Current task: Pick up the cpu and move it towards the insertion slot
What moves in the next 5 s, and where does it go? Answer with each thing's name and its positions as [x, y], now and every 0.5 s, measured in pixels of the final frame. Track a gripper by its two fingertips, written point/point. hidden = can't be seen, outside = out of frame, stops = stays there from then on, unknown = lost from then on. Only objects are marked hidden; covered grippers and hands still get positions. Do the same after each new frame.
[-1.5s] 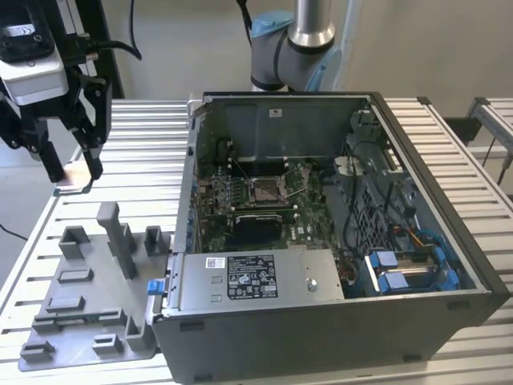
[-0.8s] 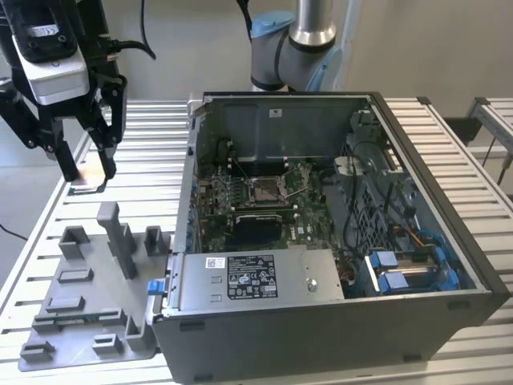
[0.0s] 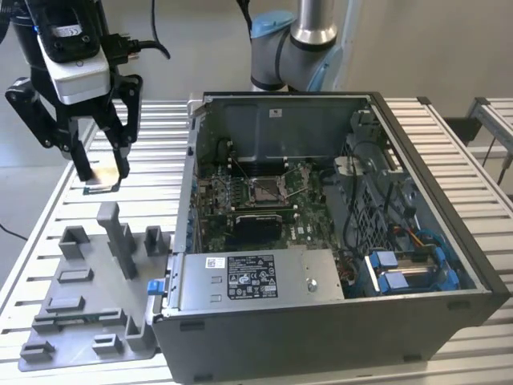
square metal-topped CPU: [103, 176] [109, 175] [115, 175] [121, 174] [126, 174] [129, 174] [131, 174] [134, 174] [141, 173] [147, 173] [154, 172]
gripper: [156, 223]/[156, 223] [164, 221]/[164, 221] [171, 220]/[171, 220] [178, 218]/[178, 218] [184, 216]/[184, 216] [188, 215]/[188, 215] [188, 215]/[188, 215] [191, 214]/[191, 214] [199, 212]/[199, 212] [207, 210]/[207, 210] [215, 208]/[215, 208]

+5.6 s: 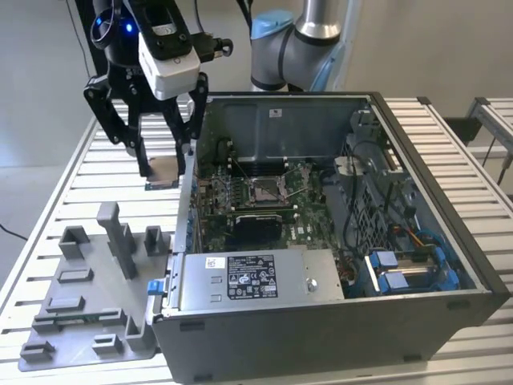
square metal-topped CPU: [163, 172] [170, 172] [177, 172] [183, 171] [190, 171] [197, 170] [204, 170] [212, 169] [218, 169] [225, 168] [231, 168]
gripper: [223, 206]/[223, 206] [231, 204]/[231, 204] [238, 202]/[238, 202] [245, 200]/[245, 200] [252, 198]/[252, 198] [259, 196]/[259, 196] [267, 195]/[267, 195] [274, 193]/[274, 193] [280, 191]/[280, 191] [287, 189]/[287, 189] [292, 188]/[292, 188]

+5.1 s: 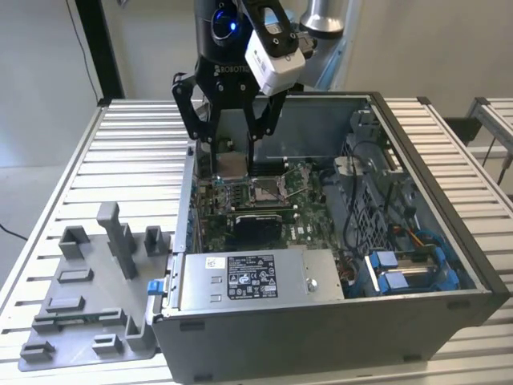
square metal-topped CPU: [232, 168] [238, 168] [244, 167] [249, 168] [254, 168] [259, 169] [264, 170] [265, 170] [265, 169] [265, 166] [265, 162]
gripper: [293, 188]/[293, 188] [299, 186]/[299, 186] [305, 185]/[305, 185] [315, 183]/[315, 183] [319, 182]/[319, 182] [320, 183]/[320, 183] [323, 183]/[323, 183] [323, 183]/[323, 183] [323, 183]/[323, 183] [323, 182]/[323, 182] [320, 177]/[320, 177]

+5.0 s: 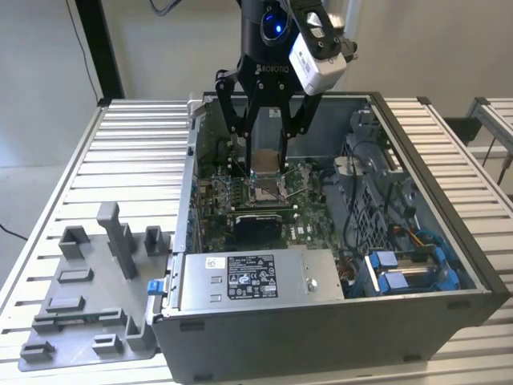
square metal-topped CPU: [265, 162] [265, 156] [265, 149] [265, 144] [265, 144] [265, 144] [265, 141] [265, 137] [264, 133] [264, 130] [264, 129]
gripper: [320, 177]/[320, 177] [315, 170]/[315, 170] [311, 162]/[311, 162] [309, 158]/[309, 158] [309, 158]/[309, 158] [309, 158]/[309, 158] [307, 155]/[307, 155] [305, 151]/[305, 151] [303, 147]/[303, 147] [301, 143]/[301, 143] [301, 143]/[301, 143]

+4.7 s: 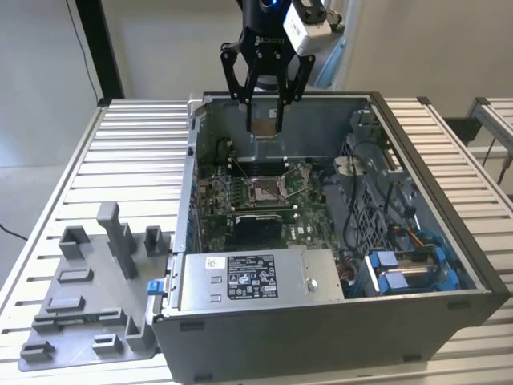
square metal-topped CPU: [264, 129] [264, 129] [264, 129] [264, 129] [268, 127] [272, 124] [273, 123] stops
gripper: [301, 143]/[301, 143] [301, 143]/[301, 143] [301, 143]/[301, 143] [300, 143]/[300, 143] [303, 141]/[303, 141] [303, 135]/[303, 135] [302, 132]/[302, 132] stops

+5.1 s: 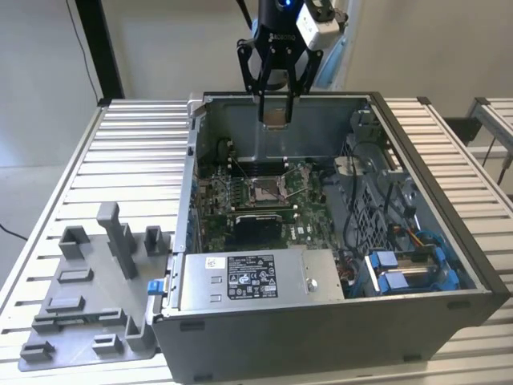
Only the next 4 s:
square metal-topped CPU: [275, 120] [275, 118] [276, 116] [276, 115] [276, 113] [276, 112] [276, 111] stops
gripper: [302, 129]/[302, 129] [301, 127]/[301, 127] [300, 125]/[300, 125] [300, 124]/[300, 124] [300, 124]/[300, 124] [299, 122]/[299, 122] [295, 118]/[295, 118] stops

